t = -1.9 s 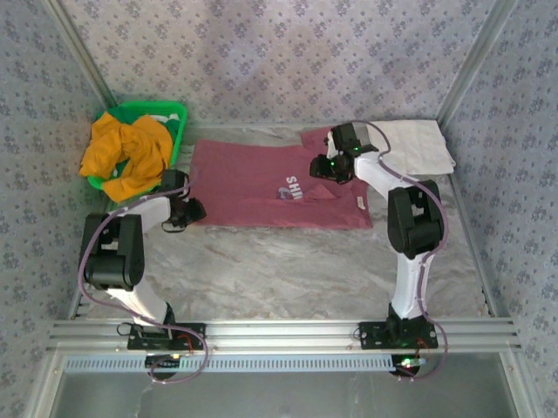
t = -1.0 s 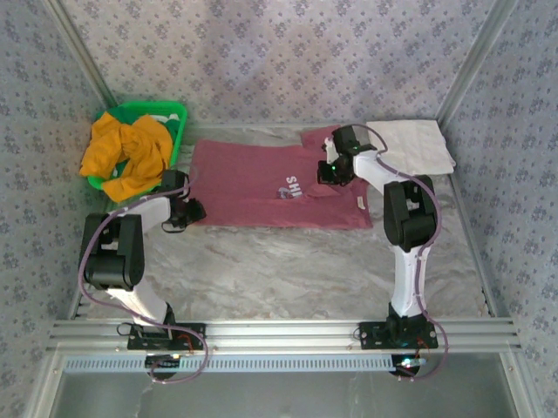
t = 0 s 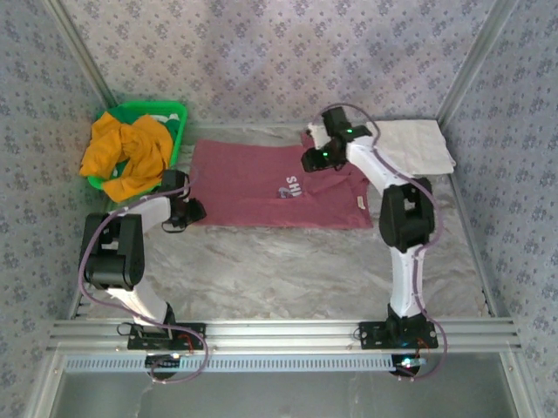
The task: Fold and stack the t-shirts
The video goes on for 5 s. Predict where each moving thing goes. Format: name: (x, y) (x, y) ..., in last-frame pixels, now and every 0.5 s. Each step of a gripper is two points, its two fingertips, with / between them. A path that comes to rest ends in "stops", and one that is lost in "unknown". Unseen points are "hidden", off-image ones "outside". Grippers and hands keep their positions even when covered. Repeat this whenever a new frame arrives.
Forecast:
maroon t-shirt: (282, 184) (282, 184) (282, 184) (282, 184) (282, 184) (282, 189) (282, 195) (283, 199) (283, 201) (285, 221) (286, 227)
robot's left gripper: (193, 219)/(201, 215) (193, 219)/(201, 215) (193, 219)/(201, 215) (193, 219)/(201, 215) (191, 219)/(201, 214) (191, 217)/(200, 212) (193, 235)/(202, 229) (198, 198)/(207, 192) (202, 208)/(211, 202) (201, 238)/(210, 232) (192, 176)/(204, 170)
robot's right gripper: (307, 166)/(318, 164) (351, 170)/(361, 175) (342, 178)/(344, 180) (340, 165)/(343, 167) (340, 174)/(346, 177) (341, 209)/(343, 210) (355, 222)/(358, 224) (339, 177)/(344, 179) (335, 185)/(340, 188) (343, 207)/(350, 211) (343, 149)/(353, 153)

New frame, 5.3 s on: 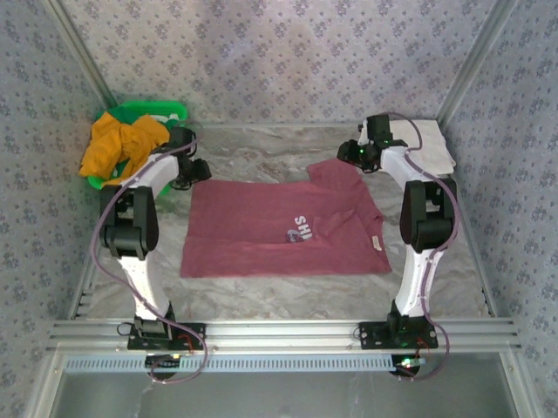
robot's left gripper: (191, 180)/(205, 175) (191, 185)/(205, 181) (200, 180)/(201, 180) (204, 180)/(204, 180) (206, 182)/(206, 182) (206, 184)/(206, 184) (202, 185)/(202, 185) (197, 192)/(197, 192) (192, 189)/(192, 189) (187, 195)/(187, 195) (186, 197)/(186, 197)
robot's right gripper: (341, 155)/(351, 159) (341, 153)/(351, 158) (345, 154)/(355, 159) (344, 145)/(354, 149) (339, 153)/(348, 155) (338, 157)/(339, 157) (345, 151)/(346, 151) (352, 150)/(353, 150) (354, 146)/(355, 146) (361, 161)/(361, 161) (366, 168)/(366, 168)

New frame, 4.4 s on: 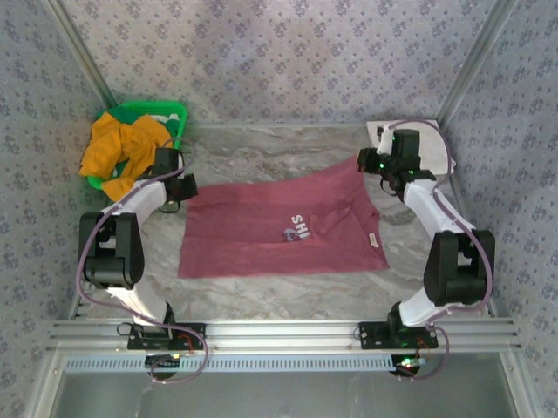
maroon t-shirt: (284, 227) (284, 232) (283, 237) (282, 240) stops
robot's left gripper: (188, 191)/(188, 191) (186, 197)/(186, 197) (184, 204)/(184, 204) (180, 223)/(185, 221) (186, 219)/(196, 216) (213, 211)/(224, 210) (208, 215)/(219, 214) (208, 217)/(219, 215) (205, 218)/(216, 217) (205, 220)/(217, 218) (232, 214)/(248, 218)
robot's right gripper: (360, 155)/(360, 155) (365, 166)/(366, 166) (367, 179)/(367, 180) (367, 206)/(369, 207) (356, 202)/(365, 203) (328, 193)/(339, 194) (325, 205)/(337, 205) (330, 209)/(331, 209) (325, 210)/(326, 210) (330, 216)/(338, 216) (324, 207)/(334, 208)

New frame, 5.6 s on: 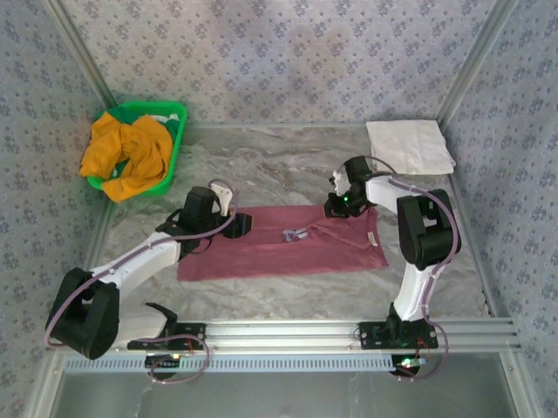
robot's left gripper: (234, 216)/(250, 219) (231, 214)/(248, 218) (224, 216)/(242, 219) (221, 217)/(239, 221) (214, 214)/(232, 217) (214, 215)/(232, 217) (204, 215)/(222, 215) (196, 220)/(211, 217) (195, 227)/(199, 226) (188, 223)/(190, 222) (183, 230)/(193, 227)
robot's right gripper: (326, 214)/(327, 215) (325, 213)/(326, 213) (321, 238)/(322, 238) (318, 245)/(334, 244) (361, 214)/(375, 221) (361, 204)/(362, 204) (363, 197)/(369, 201) (362, 187)/(375, 193) (349, 197)/(363, 202) stops

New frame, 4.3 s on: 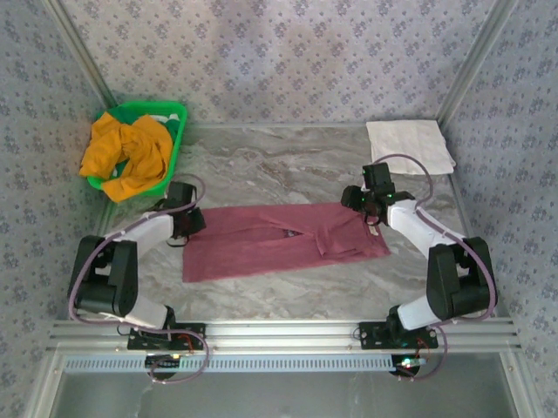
maroon t-shirt: (282, 239) (281, 239) (281, 239) (280, 239) (278, 239) (278, 239) (277, 237) (274, 232) stops
robot's left gripper: (193, 225)/(194, 224) (183, 226)/(191, 224) (191, 232)/(193, 231) (184, 227)/(185, 226) (179, 222)/(189, 221) (205, 216)/(213, 215) (205, 219)/(213, 217) (199, 221)/(206, 217) (192, 242)/(201, 238) (209, 216)/(217, 214) (210, 221)/(218, 218)
robot's right gripper: (347, 198)/(361, 202) (347, 198)/(360, 203) (349, 201)/(362, 206) (349, 202)/(362, 207) (350, 201)/(363, 206) (341, 216)/(353, 219) (353, 206)/(357, 208) (353, 196)/(355, 197) (337, 166)/(344, 169) (345, 202)/(352, 206) (347, 211)/(355, 216)

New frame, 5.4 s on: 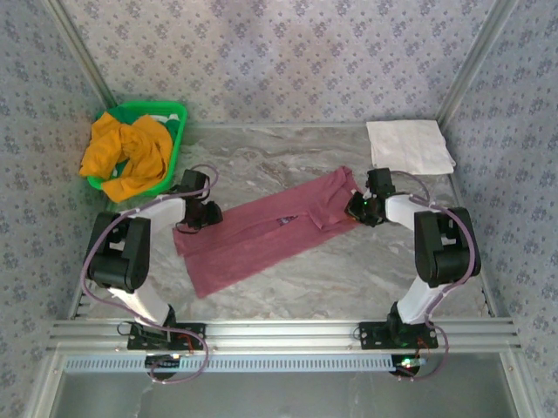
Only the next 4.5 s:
robot's right gripper: (347, 211)/(350, 213) (352, 203)/(352, 204) (353, 210)/(359, 215) (351, 213)/(352, 214) (351, 210)/(352, 210) (358, 204)/(359, 204) (361, 204)/(362, 204) (359, 222)/(363, 225) (342, 199)/(351, 203) (312, 220)/(323, 220)

